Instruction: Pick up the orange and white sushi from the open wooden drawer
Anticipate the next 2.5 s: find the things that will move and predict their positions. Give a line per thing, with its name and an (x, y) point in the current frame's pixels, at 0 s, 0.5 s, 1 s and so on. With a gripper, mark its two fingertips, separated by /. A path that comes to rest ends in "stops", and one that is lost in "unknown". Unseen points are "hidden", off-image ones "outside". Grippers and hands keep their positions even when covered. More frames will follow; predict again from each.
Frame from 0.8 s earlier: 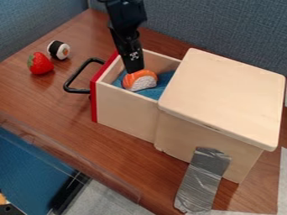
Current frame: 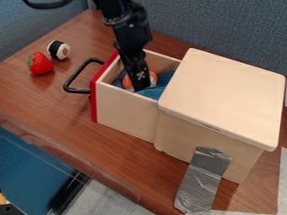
orange and white salmon sushi: (140, 81) (141, 82) (140, 80) (134, 55) (122, 47) (110, 39)
black robot gripper: (143, 88)/(135, 75) (147, 94)/(139, 80) (142, 95)/(137, 81) (138, 70)/(132, 56) (126, 60)/(120, 47) (115, 50)/(108, 38)

